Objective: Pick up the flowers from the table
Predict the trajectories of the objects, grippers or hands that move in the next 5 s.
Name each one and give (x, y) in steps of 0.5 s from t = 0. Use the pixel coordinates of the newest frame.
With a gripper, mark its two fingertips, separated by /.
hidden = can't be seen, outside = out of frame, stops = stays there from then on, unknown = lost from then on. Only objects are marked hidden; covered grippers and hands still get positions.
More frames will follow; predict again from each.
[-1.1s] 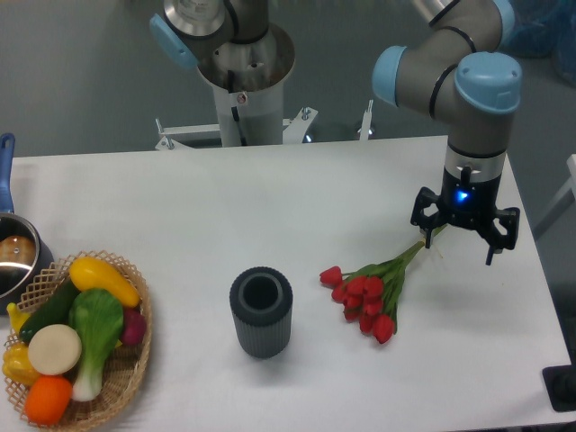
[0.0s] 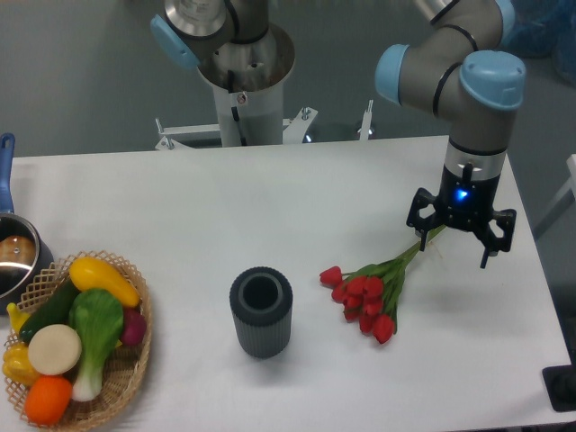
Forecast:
bouquet of red tulips: (382, 283) (382, 283) (382, 283) (382, 283) (382, 283) (382, 283) (382, 283) (382, 283) (379, 280) (390, 286) (407, 279)
gripper: (479, 263)/(424, 248) (484, 267)/(429, 253) (477, 277)/(423, 263) (453, 270)/(408, 247) (434, 265)/(396, 237) (423, 260)/(388, 232) (421, 267)/(387, 238) (415, 265)/(391, 243) (407, 259)/(401, 254) (415, 262)/(414, 260) (446, 270)/(443, 269)

